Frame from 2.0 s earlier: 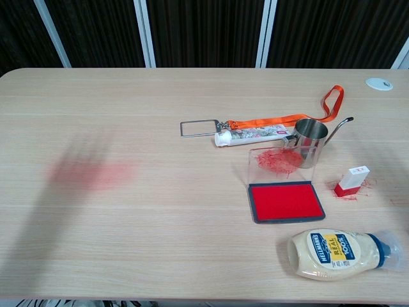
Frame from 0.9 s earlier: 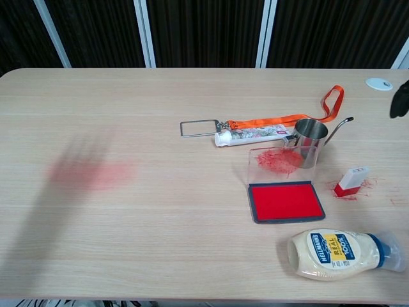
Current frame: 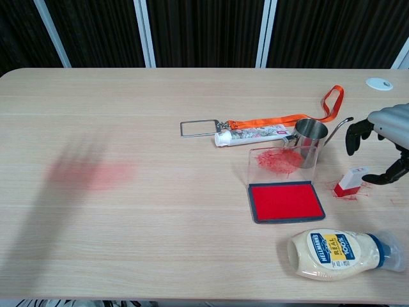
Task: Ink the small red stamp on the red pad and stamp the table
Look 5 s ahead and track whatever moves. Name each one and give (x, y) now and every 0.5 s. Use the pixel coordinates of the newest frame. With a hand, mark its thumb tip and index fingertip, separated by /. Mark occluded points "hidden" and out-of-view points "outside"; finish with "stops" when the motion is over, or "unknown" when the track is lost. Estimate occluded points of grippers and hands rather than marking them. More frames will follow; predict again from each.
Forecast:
small red and white stamp: (351, 182) (351, 182) (351, 182) (351, 182) (351, 183) (352, 183) (353, 182) (349, 176) (323, 183) (299, 190) (294, 189)
silver and black robot hand: (363, 178)/(350, 154) (359, 182)/(348, 162) (356, 186)/(347, 169) (354, 188)/(346, 173) (350, 189)/(344, 177) (349, 189)/(344, 178) (348, 187)/(344, 176) (343, 182)/(339, 171) (316, 190)/(312, 178) (292, 197)/(287, 185) (287, 197)/(283, 184)

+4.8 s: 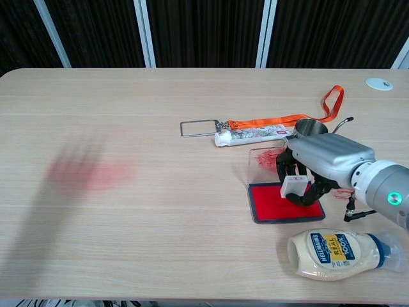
small red and white stamp: (294, 189) (293, 190) (288, 186) (283, 187) (281, 190) (281, 190) (310, 169) (334, 172) (350, 179) (346, 177) (346, 180)
silver and black robot hand: (287, 196)/(283, 184) (286, 198)/(283, 185) (281, 193)/(277, 181) (276, 193)/(273, 182) (275, 197)/(271, 185) (274, 197)/(271, 184) (303, 176)/(300, 164) (328, 177)/(325, 166) (344, 184)/(341, 172) (340, 181)/(338, 171) (340, 184)/(338, 173)

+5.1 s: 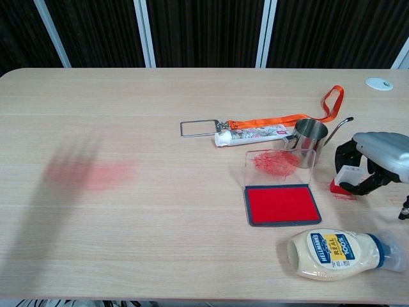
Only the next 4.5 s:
silver and black robot hand: (341, 184)/(339, 173) (341, 184)/(339, 174) (342, 185)/(339, 175) (343, 187)/(341, 177) (343, 188)/(341, 177) (344, 188)/(342, 177) (346, 188)/(338, 173) (351, 198)/(332, 155) (357, 181)/(334, 117) outside

